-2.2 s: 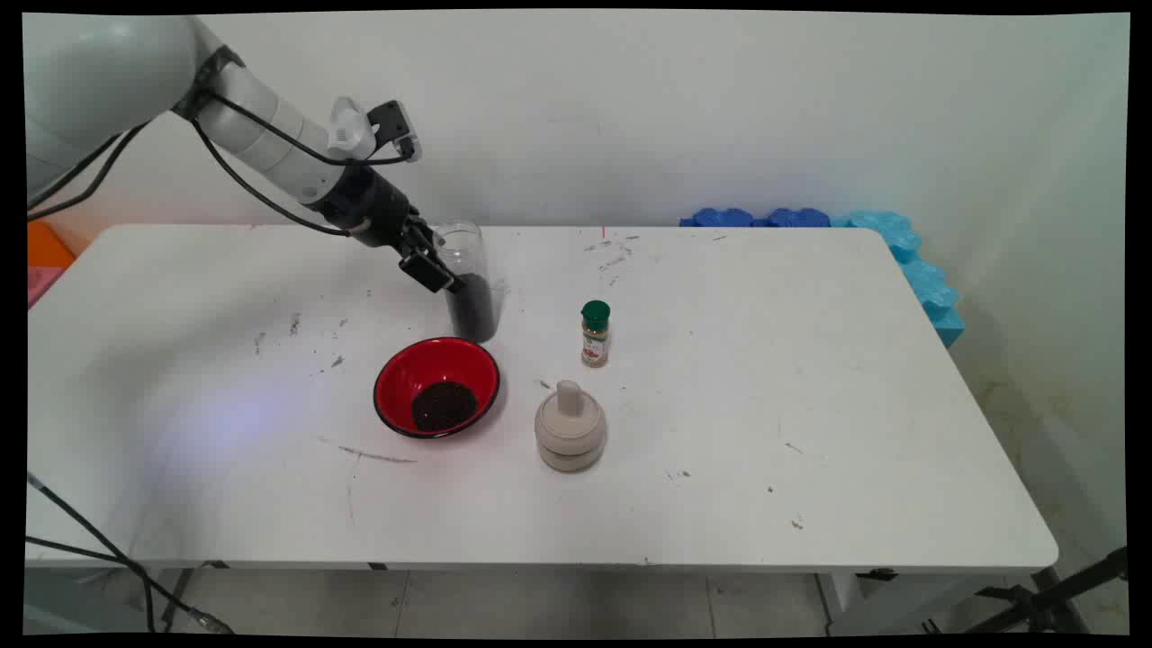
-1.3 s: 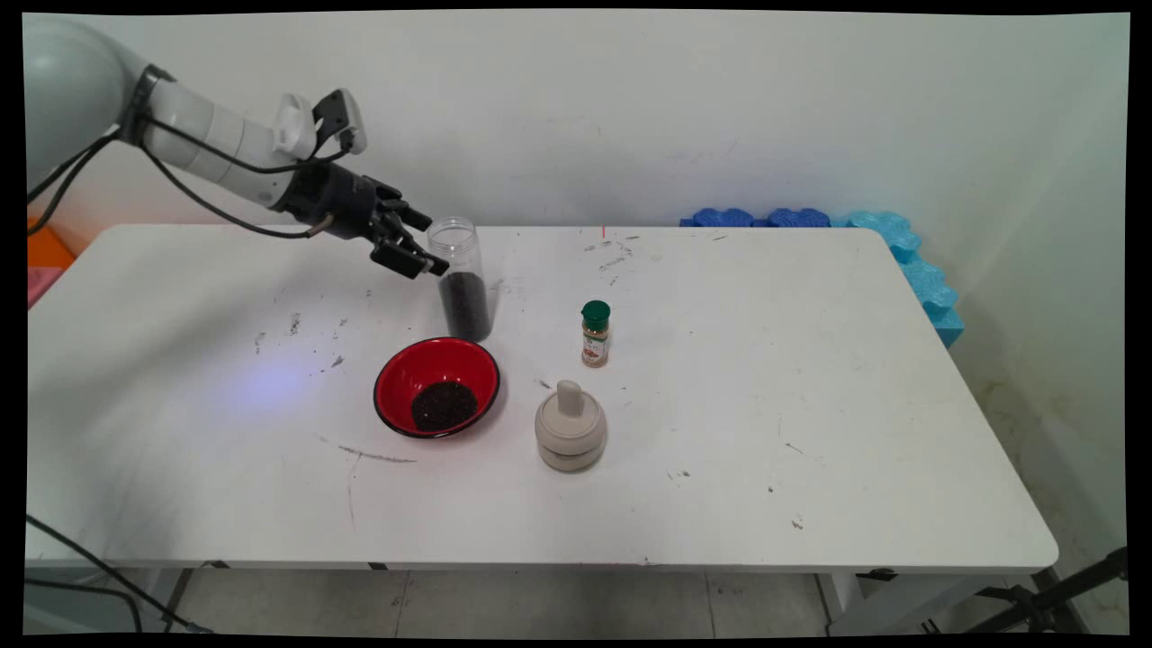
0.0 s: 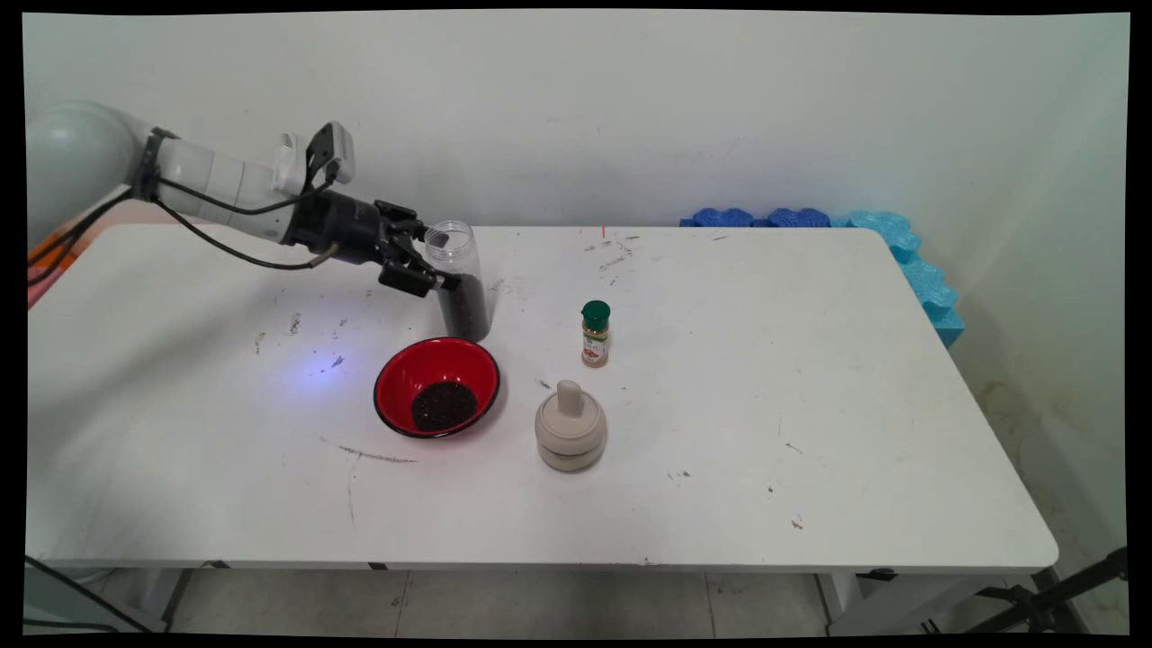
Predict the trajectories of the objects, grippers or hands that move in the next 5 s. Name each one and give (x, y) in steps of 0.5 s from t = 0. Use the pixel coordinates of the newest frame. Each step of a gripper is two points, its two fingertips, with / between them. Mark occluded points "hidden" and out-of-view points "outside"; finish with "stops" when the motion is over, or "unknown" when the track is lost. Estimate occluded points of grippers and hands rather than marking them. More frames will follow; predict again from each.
clear jar of dark grains: (457, 283) (458, 283) (464, 283) (439, 257) (414, 234) (391, 252) (390, 297) (398, 335) (398, 351) (399, 357) (403, 362)
black two-finger gripper: (457, 284)/(446, 241) (467, 291)/(458, 245) (479, 288)/(470, 250) (457, 257)/(447, 220) (433, 230)/(423, 194) (411, 244)/(403, 209) (412, 281)/(404, 252) (421, 313)/(412, 292) (420, 327)/(413, 313) (422, 327)/(412, 326) (424, 330)/(405, 340)

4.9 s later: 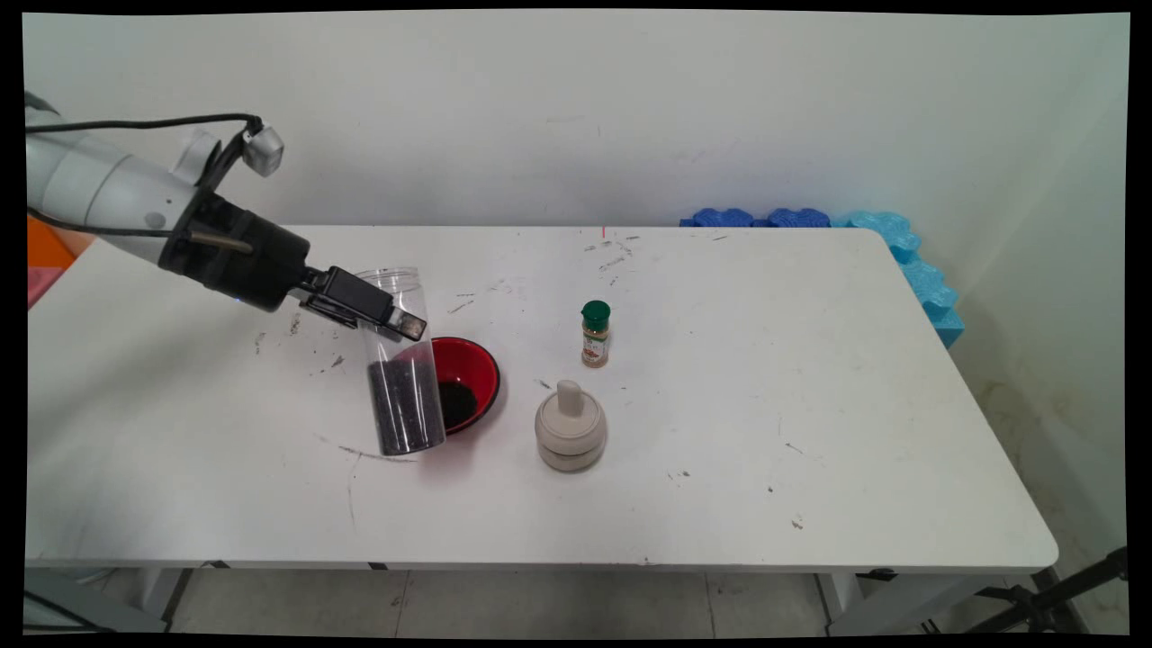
clear jar of dark grains: (401, 362) (407, 363) (413, 368) (417, 376) (418, 381) (421, 380) (429, 375) (435, 371) (441, 368) (446, 365) (451, 363)
black two-finger gripper: (423, 331)/(407, 338) (428, 326)/(400, 345) (433, 321)/(398, 355) (435, 325)/(398, 368) (432, 329)/(396, 378) (434, 331)/(396, 381) (440, 331)/(404, 386) (445, 330)/(409, 388) (449, 329)/(413, 388) (454, 327)/(418, 388) (459, 326)/(422, 387)

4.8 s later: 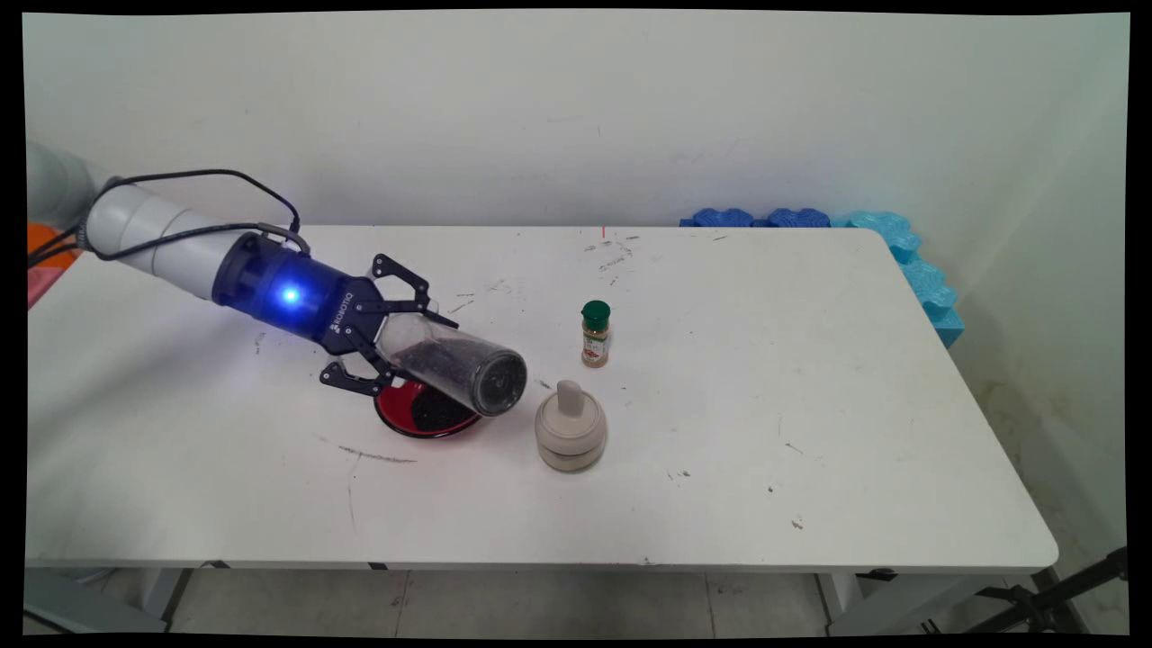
clear jar of dark grains: (450, 364) (453, 362) (459, 354) (463, 348) (465, 347) (467, 349) (467, 351) (464, 347) (458, 345) (449, 338) (439, 325)
black two-finger gripper: (457, 326)/(421, 387) (461, 326)/(423, 387) (464, 319)/(428, 382) (466, 315)/(432, 378) (467, 316)/(435, 378) (469, 317)/(437, 379) (472, 314)/(439, 377) (471, 309)/(437, 369) (465, 306)/(432, 360) (456, 297)/(423, 345) (448, 282)/(415, 319)

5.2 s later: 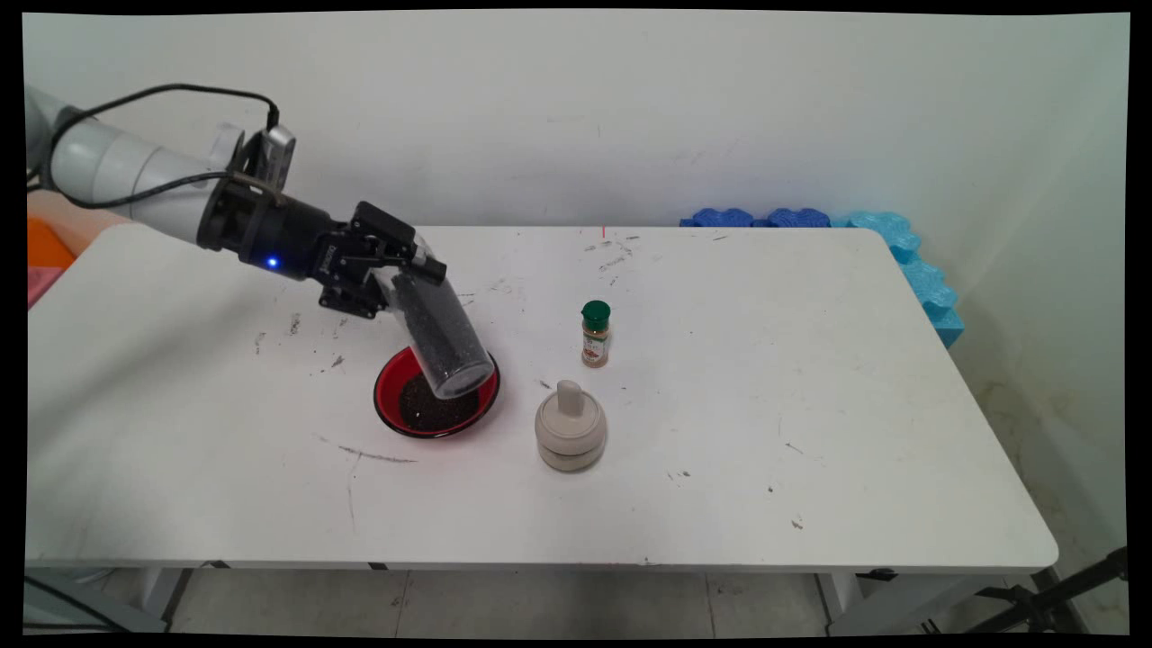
clear jar of dark grains: (436, 317) (432, 288) (427, 262) (421, 247) (417, 234) (414, 223) (412, 217) (425, 212) (452, 222) (466, 242) (469, 257)
black two-finger gripper: (445, 274)/(412, 304) (443, 245)/(416, 262) (443, 230)/(423, 234) (439, 223)/(428, 215) (435, 219)/(426, 195) (432, 216)/(425, 183) (430, 212)/(424, 178) (445, 209)/(437, 176) (470, 221)/(461, 187) (484, 240)/(473, 207) (488, 255)/(476, 223)

